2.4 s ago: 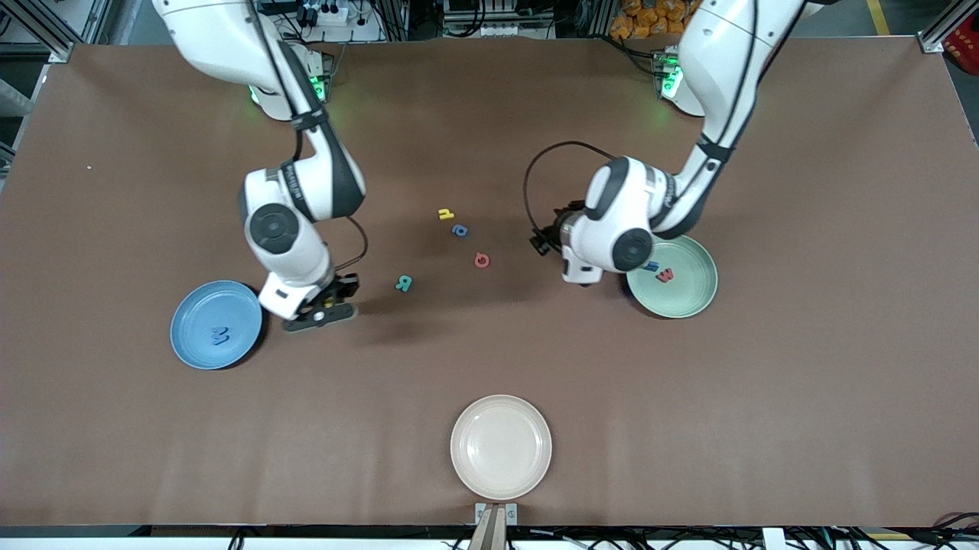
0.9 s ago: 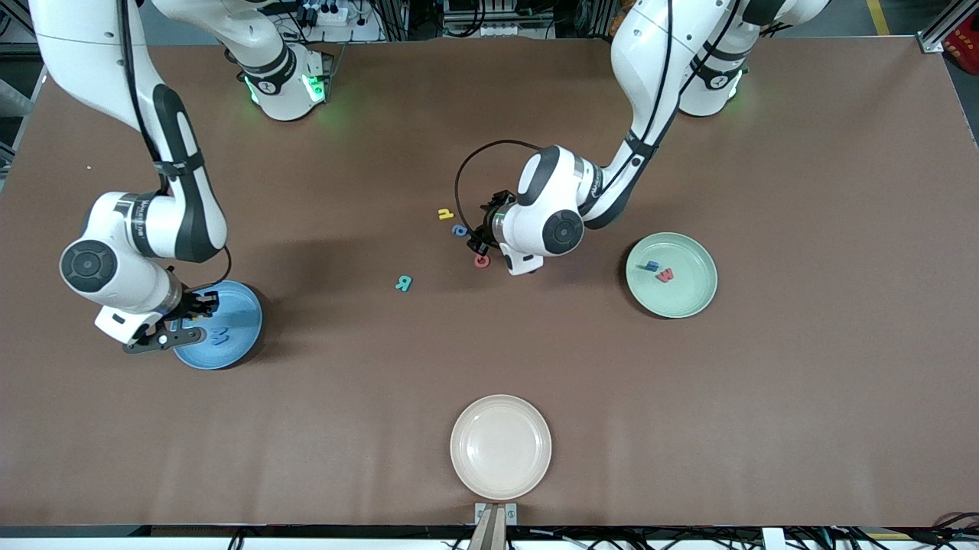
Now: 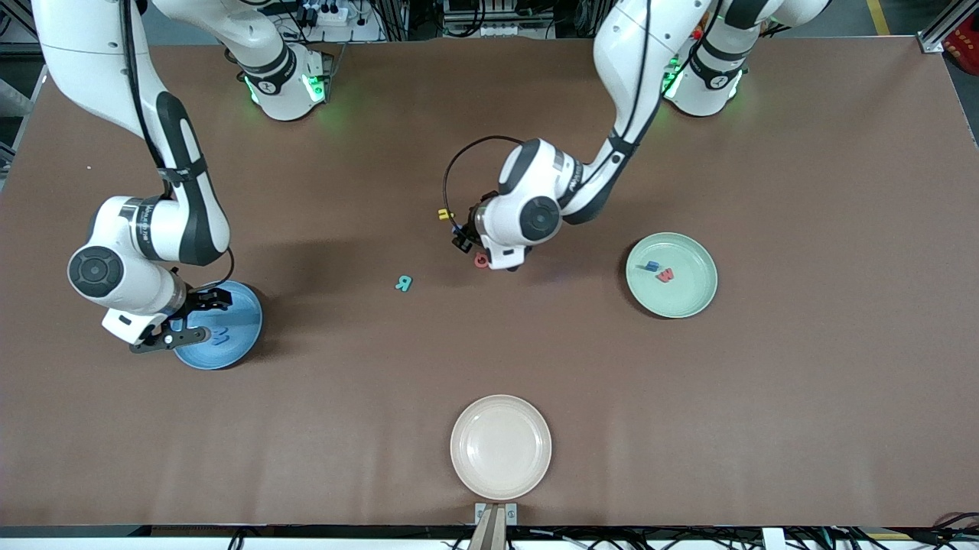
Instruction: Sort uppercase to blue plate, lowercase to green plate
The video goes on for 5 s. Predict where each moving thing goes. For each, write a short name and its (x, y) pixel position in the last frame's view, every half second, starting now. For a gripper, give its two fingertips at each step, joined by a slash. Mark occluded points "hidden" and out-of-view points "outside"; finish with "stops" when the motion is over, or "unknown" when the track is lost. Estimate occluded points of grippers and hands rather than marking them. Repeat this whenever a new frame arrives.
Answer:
robot's left gripper: (458, 235)/(472, 213) (457, 236)/(471, 218) (455, 247)/(469, 229) (454, 241)/(467, 223) (454, 240)/(466, 223) (454, 238)/(465, 224) (456, 236)/(462, 227) (456, 236)/(462, 227) (463, 228)/(470, 219) (479, 223)/(487, 216) (510, 231)/(519, 225)
robot's right gripper: (179, 315)/(223, 306) (185, 316)/(228, 307) (189, 317)/(232, 307) (189, 317)/(233, 307) (189, 317)/(233, 307) (189, 317)/(233, 307) (190, 317)/(233, 307) (190, 317)/(233, 307) (193, 317)/(237, 307) (221, 313)/(264, 306) (252, 308)/(295, 305)

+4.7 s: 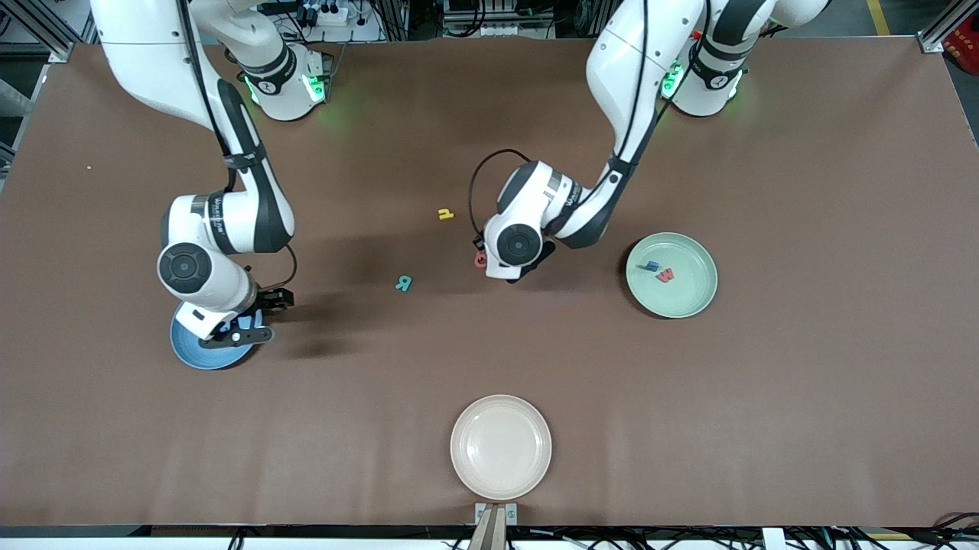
robot's left gripper: (492, 227)/(500, 220) (525, 231)/(535, 225) (566, 223)/(576, 218) (611, 227)/(622, 223) (637, 233)/(649, 230) (644, 255)/(656, 252) (636, 281)/(648, 279) (641, 278)/(652, 276) (644, 267)/(656, 264) (649, 268)/(661, 265) (645, 276)/(657, 273)
robot's right gripper: (239, 311)/(282, 305) (270, 305)/(312, 303) (354, 303)/(395, 296) (428, 300)/(466, 287) (462, 271)/(498, 257) (460, 264)/(495, 251) (459, 265)/(494, 252) (458, 266)/(493, 253) (460, 267)/(495, 254) (465, 267)/(491, 258) (473, 267)/(487, 262)

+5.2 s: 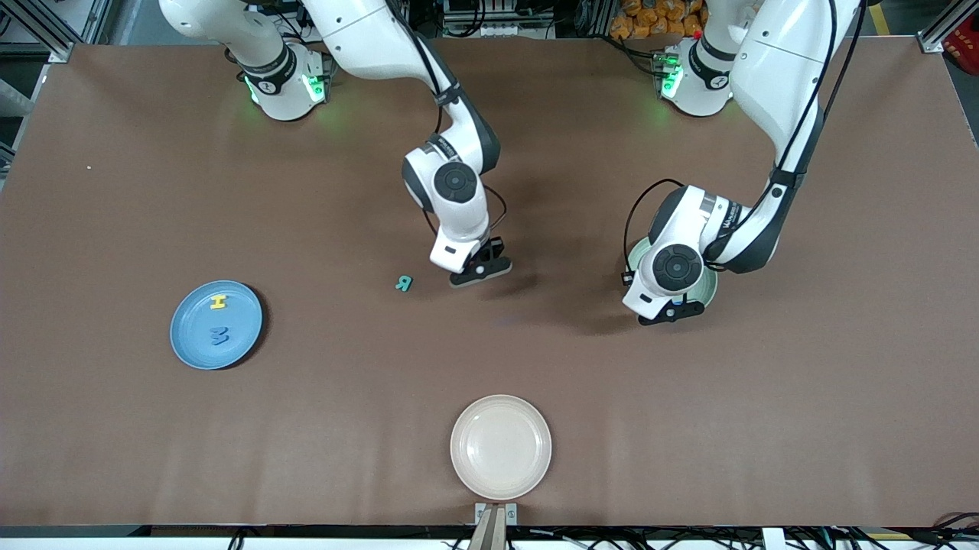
robot's left gripper: (645, 276)/(657, 273) (641, 278)/(660, 274) (619, 273)/(638, 267) (565, 247)/(581, 239) (519, 216)/(532, 205) (483, 199)/(494, 188) (458, 203)/(469, 190) (446, 222)/(456, 207) stops
robot's right gripper: (468, 272)/(482, 267) (422, 302)/(438, 300) (364, 320)/(382, 318) (274, 339)/(292, 335) (218, 337)/(235, 332) (206, 336)/(240, 325) stops

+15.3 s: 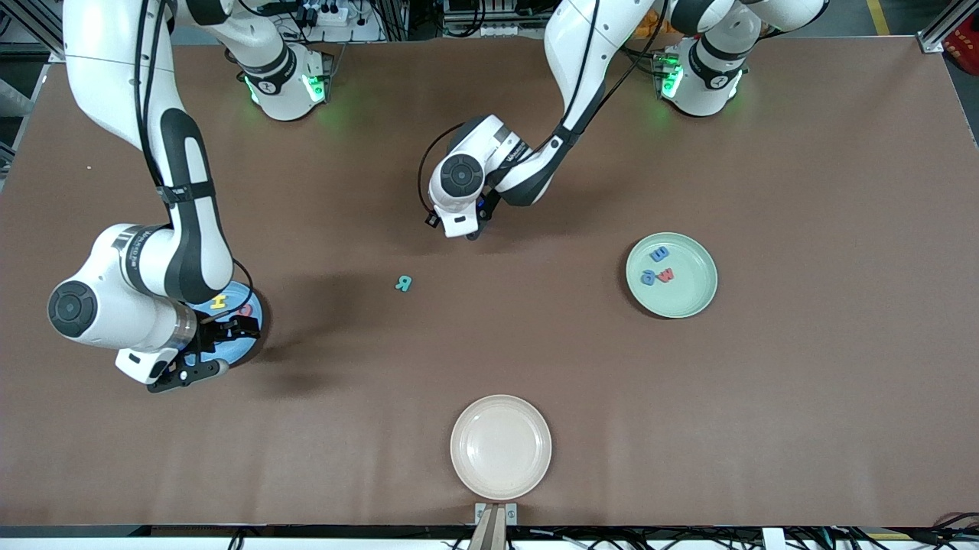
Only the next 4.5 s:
robot's left gripper: (440, 210)/(445, 202) (464, 224)/(470, 216) (509, 243)/(516, 236) (571, 256)/(578, 250) (604, 242)/(613, 237) (644, 245)/(653, 240) (682, 252)/(692, 247) (687, 261)/(697, 257) (686, 269)/(702, 262) (700, 282)/(727, 271)
robot's right gripper: (215, 347)/(256, 334) (230, 346)/(272, 335) (280, 332)/(322, 328) (344, 304)/(383, 311) (377, 278)/(412, 291) (387, 271)/(421, 286) (388, 276)/(419, 290) (403, 283)/(413, 288) (386, 294)/(397, 299) (313, 323)/(325, 326)

